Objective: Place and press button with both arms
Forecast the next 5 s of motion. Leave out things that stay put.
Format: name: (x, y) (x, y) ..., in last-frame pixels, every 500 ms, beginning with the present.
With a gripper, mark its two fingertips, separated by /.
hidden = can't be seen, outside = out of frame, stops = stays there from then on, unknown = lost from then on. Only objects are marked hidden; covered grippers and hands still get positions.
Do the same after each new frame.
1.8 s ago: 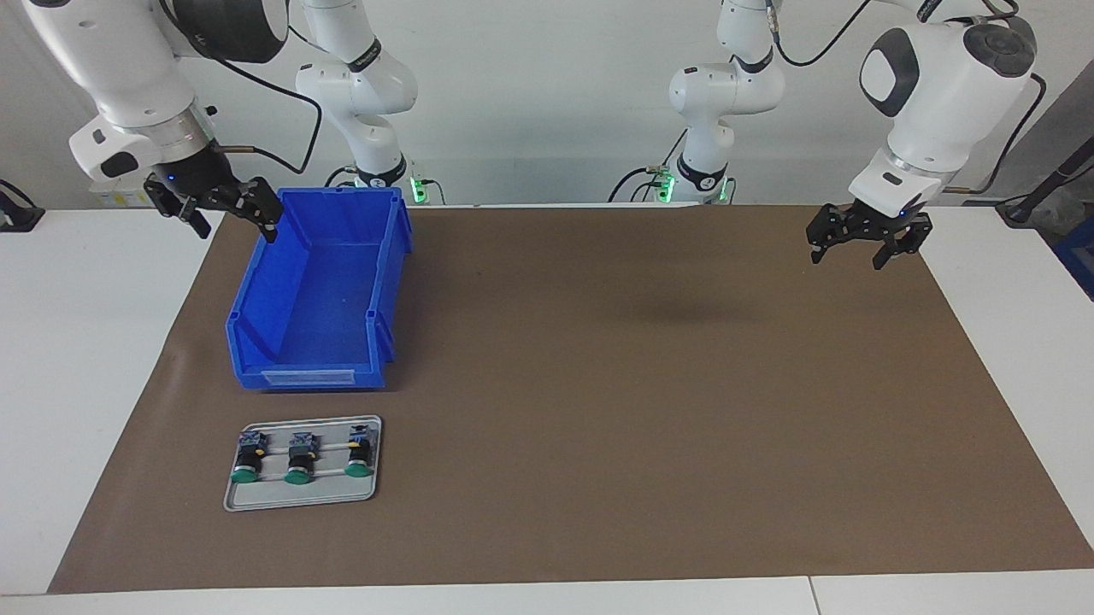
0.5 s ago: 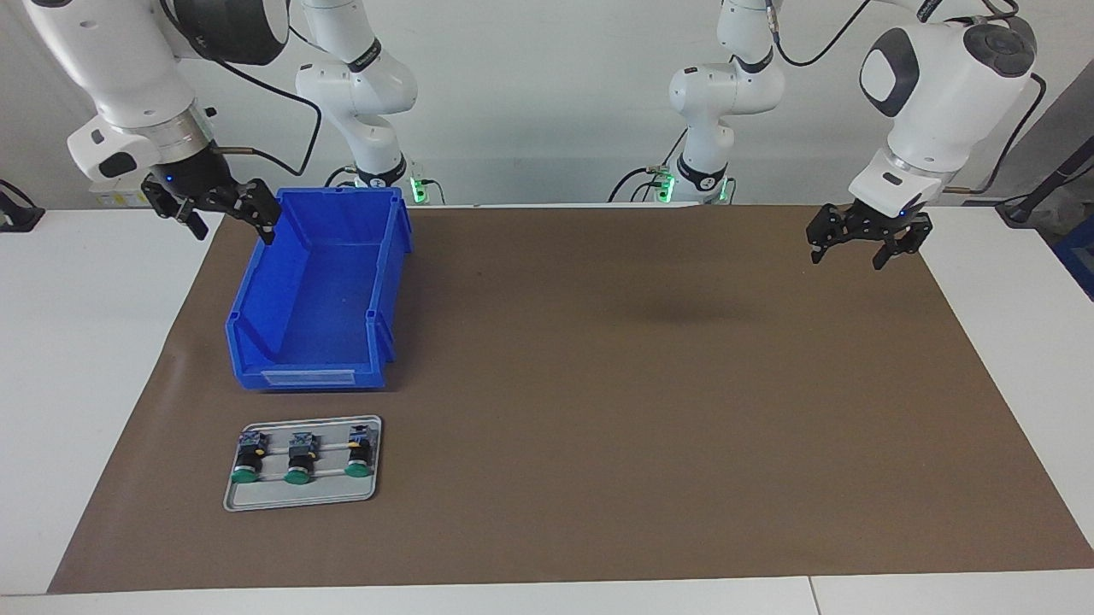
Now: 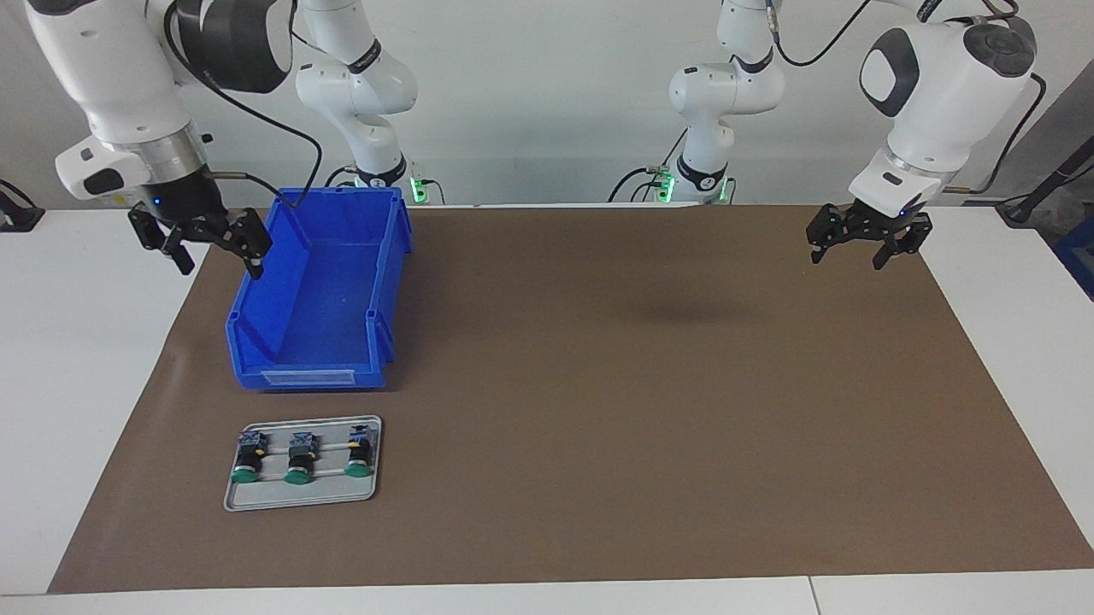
green push button: (301, 458) (301, 458) (301, 458) (299, 460) (294, 463) (287, 462) (337, 425) (486, 375) (587, 346) (623, 340) (629, 341)
robot's left gripper: (819, 259)/(877, 264) (819, 259)/(877, 264) (819, 259)/(877, 264) (819, 259)/(877, 264) (819, 259)/(877, 264) (819, 259)/(877, 264) (819, 259)/(877, 264) (819, 259)/(877, 264) (819, 259)/(877, 264) (812, 259)/(870, 265) (793, 258)/(851, 267)
robot's right gripper: (191, 268)/(256, 273) (224, 407)/(282, 411) (264, 447)/(318, 447) (275, 450)/(323, 450) (288, 453)/(310, 453) (277, 451)/(298, 458) (358, 405)/(368, 422) (502, 363)/(507, 382) (600, 338)/(603, 355) (634, 336)/(637, 352) (640, 335)/(644, 350)

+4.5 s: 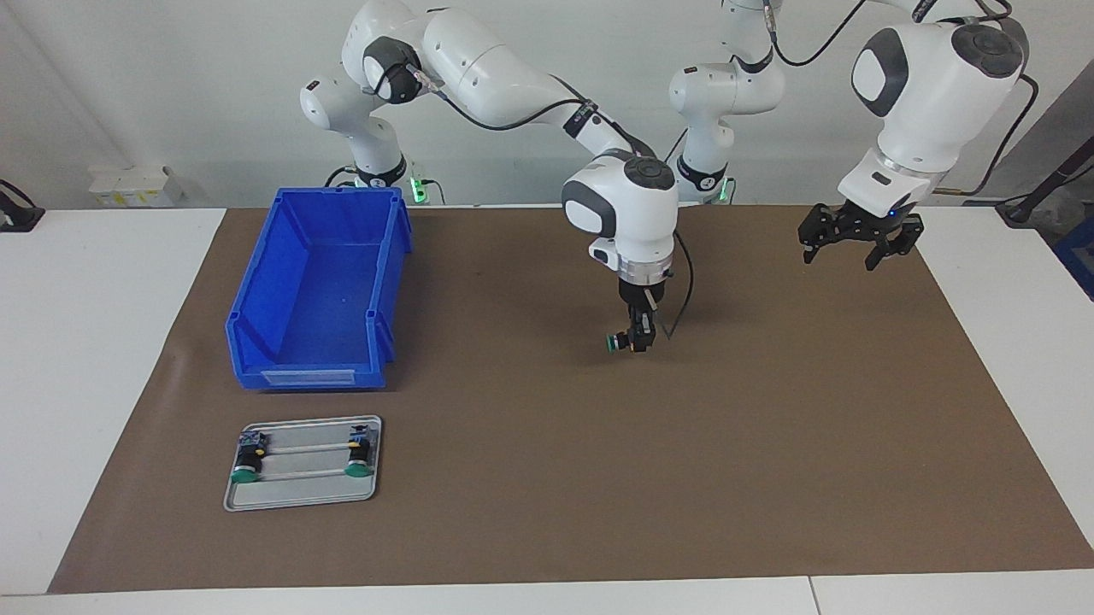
green push button: (626, 340) (629, 341) (632, 342) (634, 343) (634, 343) (634, 344) (634, 345) (634, 346) (638, 347) (644, 348) (683, 342)
robot's left gripper: (811, 259)/(869, 265) (793, 258)/(851, 267) (766, 265)/(822, 283) (708, 292)/(756, 320) (651, 302)/(678, 337) (623, 318)/(643, 353) (613, 332)/(631, 366) (617, 344)/(626, 362) (621, 350)/(628, 362) (631, 350)/(638, 362) (671, 338)/(680, 353)
robot's right gripper: (636, 335)/(639, 351) (640, 336)/(644, 351) (643, 327)/(653, 354) (598, 313)/(619, 345) (454, 299)/(487, 329) (303, 300)/(351, 321) (227, 248)/(282, 262) (225, 239)/(282, 249) (261, 242)/(321, 248) (243, 224)/(304, 231) (244, 232)/(304, 239)

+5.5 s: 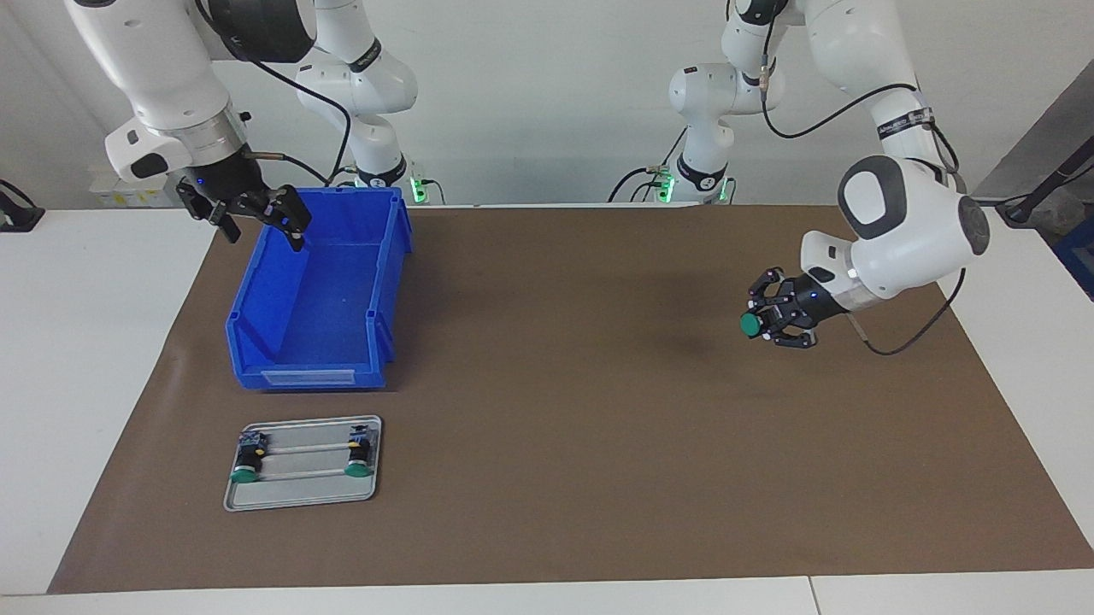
green push button: (761, 325) (771, 315) (734, 315) (702, 321) (683, 336) (664, 351) (647, 342) (636, 321) (631, 313) stops
robot's left gripper: (746, 319)/(754, 335) (759, 308)/(766, 324) (718, 305)/(725, 321) (690, 319)/(699, 334) (655, 338)/(665, 352) (653, 356)/(664, 370) (635, 339)/(645, 352) (624, 310)/(633, 324) stops

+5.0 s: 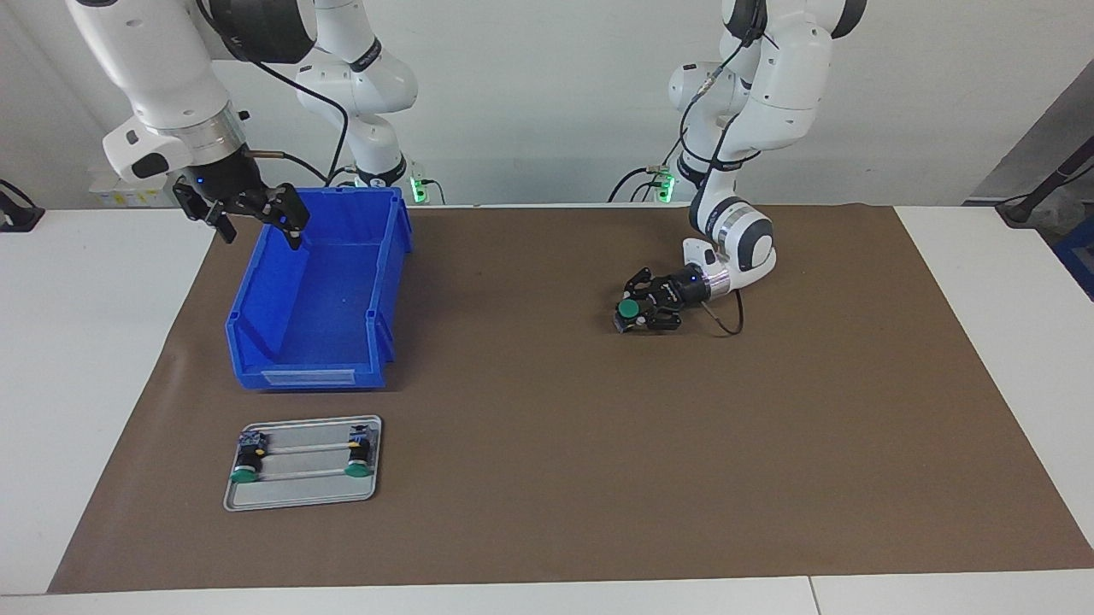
robot's left gripper: (617, 310)/(625, 323) (616, 306)/(629, 328) (616, 298)/(638, 334) (613, 296)/(635, 333) (604, 293)/(624, 330) (604, 293)/(623, 329) (604, 290)/(621, 327) (613, 285)/(632, 321) (654, 279)/(674, 314) (725, 261)/(740, 308) (755, 219)/(774, 274)

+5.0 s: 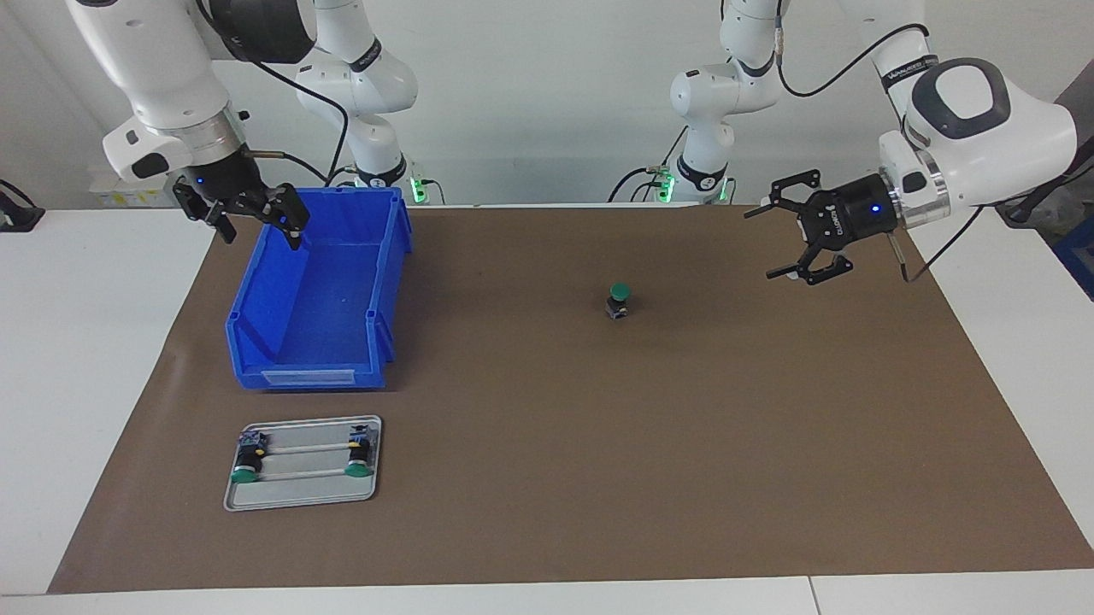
robot's left gripper: (748, 219)/(769, 273) (654, 232)/(686, 251) (636, 264)/(636, 264) (625, 287)/(625, 287) (623, 292)/(624, 292) (619, 292)/(620, 292) (619, 294)/(619, 294) (667, 292)/(670, 292) (821, 286)/(854, 286) (829, 240)/(874, 241) (813, 253)/(872, 256)
robot's right gripper: (234, 238)/(295, 245) (234, 238)/(295, 245) (234, 238)/(295, 245) (234, 238)/(295, 245) (234, 238)/(295, 245) (234, 238)/(295, 245) (234, 238)/(295, 245) (234, 238)/(295, 245) (235, 238)/(296, 245) (370, 258)/(427, 263) (551, 293)/(603, 294)

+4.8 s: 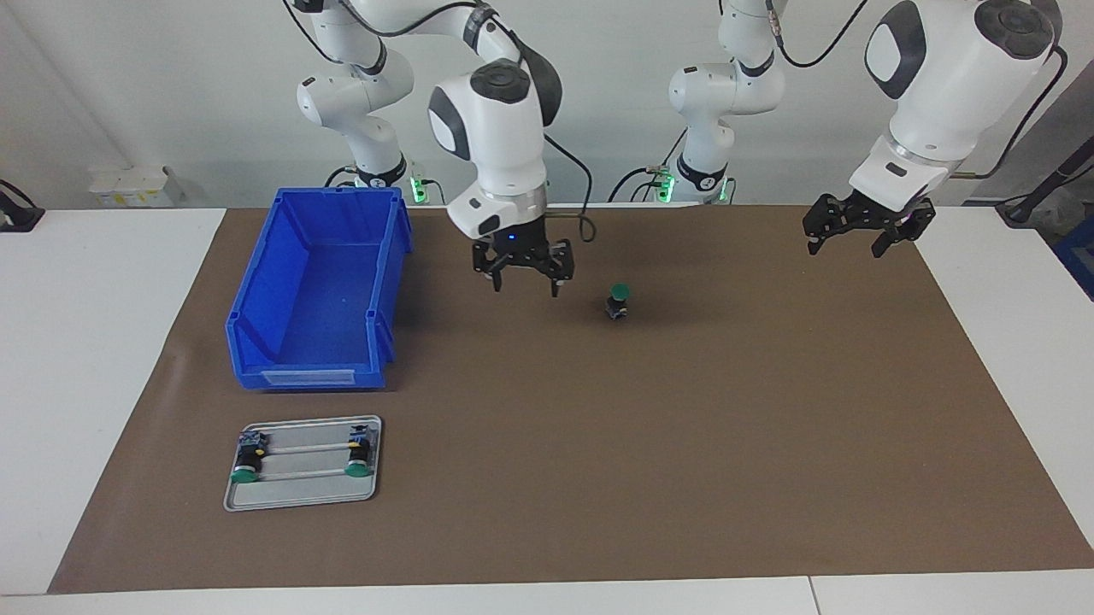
green push button: (617, 301) (617, 301) (617, 301) (617, 301) (596, 299) (503, 300) (369, 312) (329, 315) (319, 318) stops
robot's right gripper: (503, 289)/(555, 294) (596, 287)/(644, 283) (600, 304)/(644, 300) (606, 299)/(636, 295) (602, 300)/(618, 299) (504, 299)/(524, 298) (326, 312)/(347, 311) (307, 311)/(325, 310) (315, 318)/(332, 317) (310, 318)/(338, 316) (286, 313)/(337, 309)

